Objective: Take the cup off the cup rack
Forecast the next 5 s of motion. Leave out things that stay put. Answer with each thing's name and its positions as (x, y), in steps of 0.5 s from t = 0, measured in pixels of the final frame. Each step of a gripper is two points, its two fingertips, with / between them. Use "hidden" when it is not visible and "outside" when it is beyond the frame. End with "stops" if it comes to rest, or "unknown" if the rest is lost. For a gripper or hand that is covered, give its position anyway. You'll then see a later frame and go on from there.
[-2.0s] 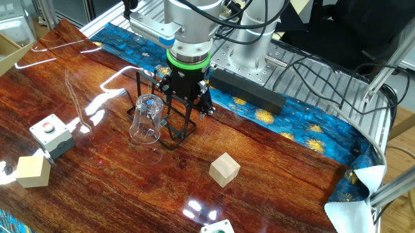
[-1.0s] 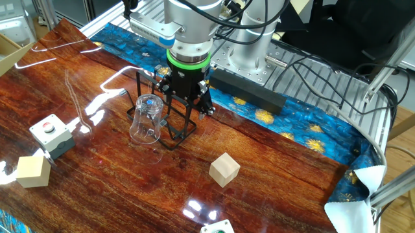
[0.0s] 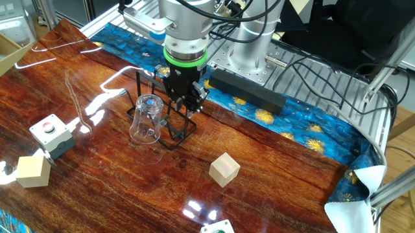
gripper: (193, 116)/(178, 107) (185, 112)/(185, 112) (182, 111)/(182, 111) (175, 108)/(175, 108) (173, 108)/(170, 106) (170, 109)/(161, 103) (171, 112)/(149, 96) (172, 112)/(143, 94) (169, 114)/(141, 95) (165, 115)/(137, 96) (162, 119)/(135, 101)

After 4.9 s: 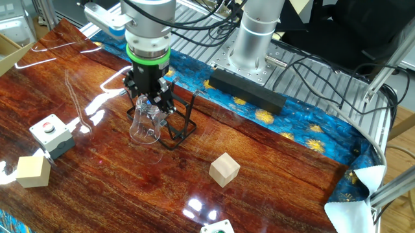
gripper: (164, 117)/(136, 98) (162, 120)/(135, 102) (161, 123)/(134, 105) (159, 122)/(131, 105) (158, 120)/(131, 102) (157, 120)/(129, 103) (158, 120)/(130, 102) (157, 121)/(130, 103) (154, 120)/(133, 106) (156, 121)/(131, 103) (157, 121)/(131, 101)

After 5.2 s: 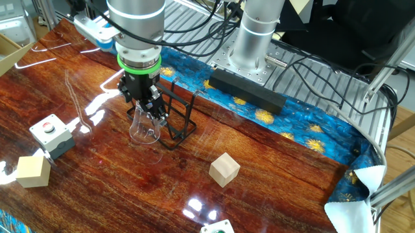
gripper: (157, 122)/(130, 102) (157, 122)/(130, 102) (157, 122)/(130, 103) (157, 122)/(130, 103) (157, 122)/(130, 103) (156, 119)/(129, 101) (161, 115)/(135, 98) (164, 114)/(138, 97) (165, 114)/(139, 96) (165, 116)/(139, 98) (165, 117)/(139, 100)

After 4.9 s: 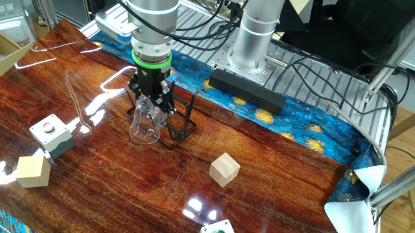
clear plastic cup: (147, 119) (147, 119) (147, 119) (146, 115) (145, 111) (144, 107) (142, 100) (140, 93) (142, 91) (146, 106) (143, 116)
gripper: (165, 118)/(139, 100) (163, 117)/(140, 102) (161, 116)/(141, 104) (160, 114)/(140, 102) (158, 107)/(137, 95) (158, 100)/(136, 88) (158, 91)/(136, 80) (154, 85)/(131, 73) (158, 86)/(135, 73) (160, 98)/(136, 85) (156, 112)/(132, 99)

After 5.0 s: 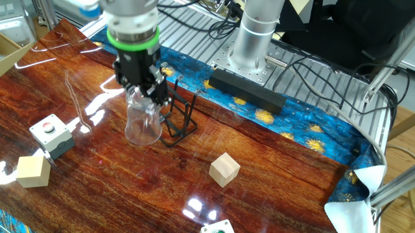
clear plastic cup: (143, 116) (144, 127) (145, 134) (147, 143) (148, 146) (150, 153) (152, 157) (152, 160) (150, 165) stops
gripper: (157, 109)/(132, 96) (158, 120)/(134, 107) (159, 128)/(135, 114) (161, 137)/(137, 123) (162, 142)/(139, 129) (165, 147)/(141, 134) (166, 151)/(143, 138) (167, 153)/(145, 140) (168, 156)/(144, 139) (170, 154)/(140, 134) (165, 144)/(139, 129)

